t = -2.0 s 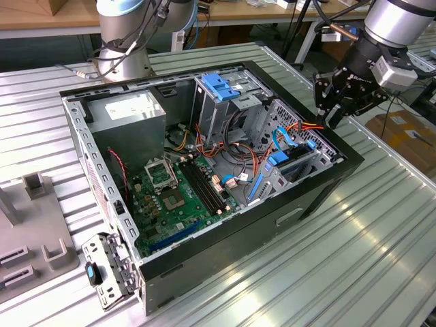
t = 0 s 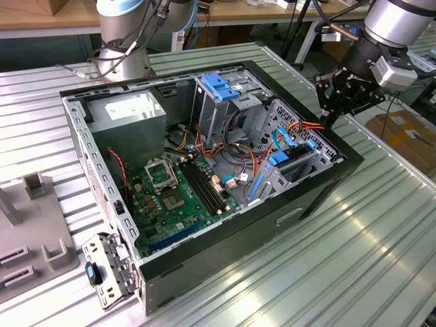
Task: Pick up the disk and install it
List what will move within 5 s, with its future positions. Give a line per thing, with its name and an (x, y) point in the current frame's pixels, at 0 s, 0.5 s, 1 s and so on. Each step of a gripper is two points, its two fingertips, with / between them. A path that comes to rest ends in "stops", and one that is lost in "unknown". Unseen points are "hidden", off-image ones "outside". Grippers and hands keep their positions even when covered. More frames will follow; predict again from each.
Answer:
gripper: (325, 122)/(328, 122) (325, 121)/(329, 121) (330, 115)/(333, 115) stops

